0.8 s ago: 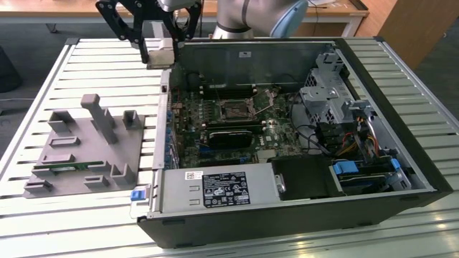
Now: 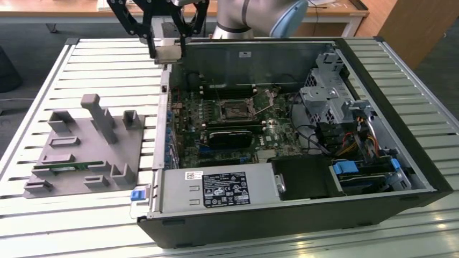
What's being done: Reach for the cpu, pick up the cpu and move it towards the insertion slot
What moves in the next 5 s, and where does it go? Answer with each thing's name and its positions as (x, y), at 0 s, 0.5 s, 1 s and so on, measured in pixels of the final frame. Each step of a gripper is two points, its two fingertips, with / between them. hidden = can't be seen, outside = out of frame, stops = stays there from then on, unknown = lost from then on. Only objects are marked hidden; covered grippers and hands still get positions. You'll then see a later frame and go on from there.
silver CPU chip: (168, 54) (175, 53) (182, 52) (189, 51) (196, 49) (203, 49) (211, 49) (220, 48) (229, 48) (238, 48) (245, 47)
gripper: (184, 52)/(158, 53) (191, 50)/(166, 51) (199, 49)/(174, 50) (205, 49)/(180, 49) (211, 48)/(186, 48) (217, 47)/(193, 48) (224, 47)/(199, 48) (232, 46)/(207, 47) (240, 46)/(216, 47) (251, 46)/(227, 47) (257, 46)/(234, 46)

